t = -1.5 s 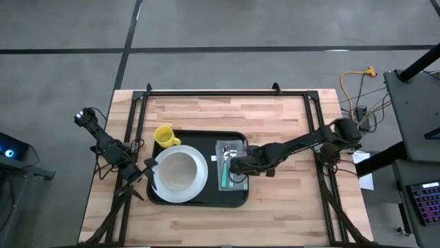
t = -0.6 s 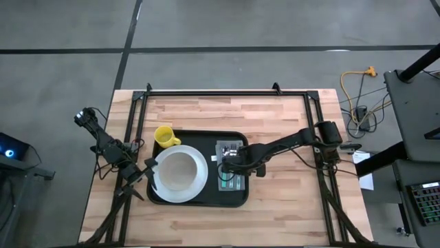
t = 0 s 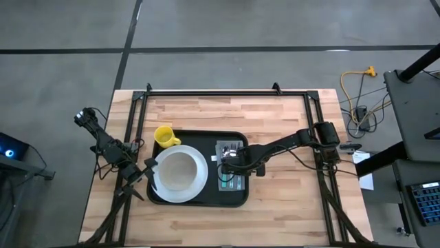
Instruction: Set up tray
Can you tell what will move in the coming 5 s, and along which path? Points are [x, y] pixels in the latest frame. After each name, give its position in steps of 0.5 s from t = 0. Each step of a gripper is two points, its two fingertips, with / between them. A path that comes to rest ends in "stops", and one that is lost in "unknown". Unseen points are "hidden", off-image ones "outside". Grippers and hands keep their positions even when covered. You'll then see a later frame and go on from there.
robot's right gripper: [239, 172]/[239, 172] [238, 172]/[241, 172] [236, 172]/[240, 172] [235, 170]/[239, 170] [224, 170]/[227, 170] [221, 170]/[224, 169] [221, 171]/[222, 168] [212, 171]/[212, 168] [224, 166]/[223, 163] [257, 154]/[257, 150] [270, 150]/[270, 147]

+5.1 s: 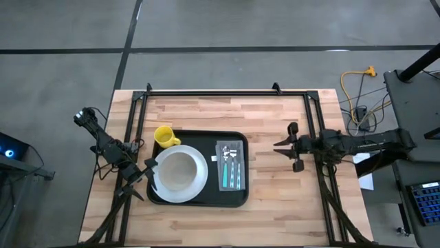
robot's right gripper: [273, 149]/[272, 146] [285, 147]/[284, 143] [282, 150]/[282, 146] [279, 153]/[279, 149] stops

